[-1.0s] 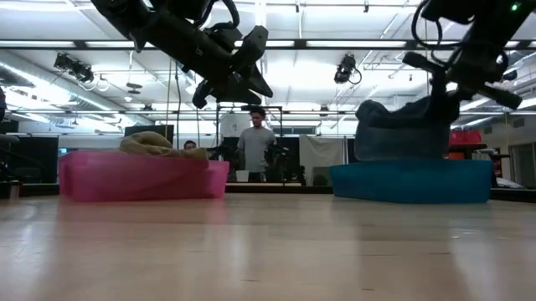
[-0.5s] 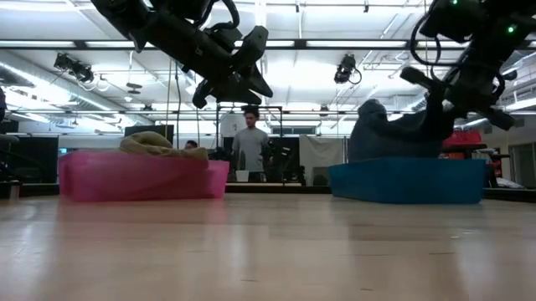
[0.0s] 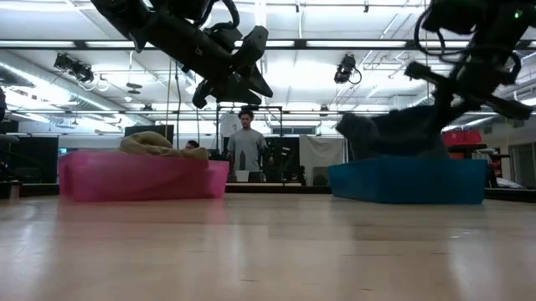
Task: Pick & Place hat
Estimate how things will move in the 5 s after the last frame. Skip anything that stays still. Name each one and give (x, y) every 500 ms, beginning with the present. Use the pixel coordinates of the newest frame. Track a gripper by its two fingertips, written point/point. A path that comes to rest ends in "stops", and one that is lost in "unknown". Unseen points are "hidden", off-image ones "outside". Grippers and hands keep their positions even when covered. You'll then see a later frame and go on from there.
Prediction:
blue-gray knit hat: (395, 143) (395, 161) (392, 156) (390, 160) (388, 162) stops
robot's left gripper: (261, 101)/(271, 94) (261, 101)/(271, 94) (261, 101)/(271, 94) (261, 101)/(271, 94) (261, 101)/(271, 94) (262, 92)/(272, 87) (233, 34)/(239, 26) (187, 17)/(189, 8) (151, 10)/(151, 1) (136, 33)/(131, 25) (127, 35)/(114, 26)
robot's right gripper: (429, 135)/(429, 135) (421, 146)/(415, 142) (383, 115)/(380, 107) (401, 139)/(402, 139) (395, 177)/(395, 177) (397, 170)/(397, 169) (374, 69)/(376, 73) outside/(391, 6) outside/(431, 4) (439, 15)/(433, 23) (431, 45)/(425, 52)

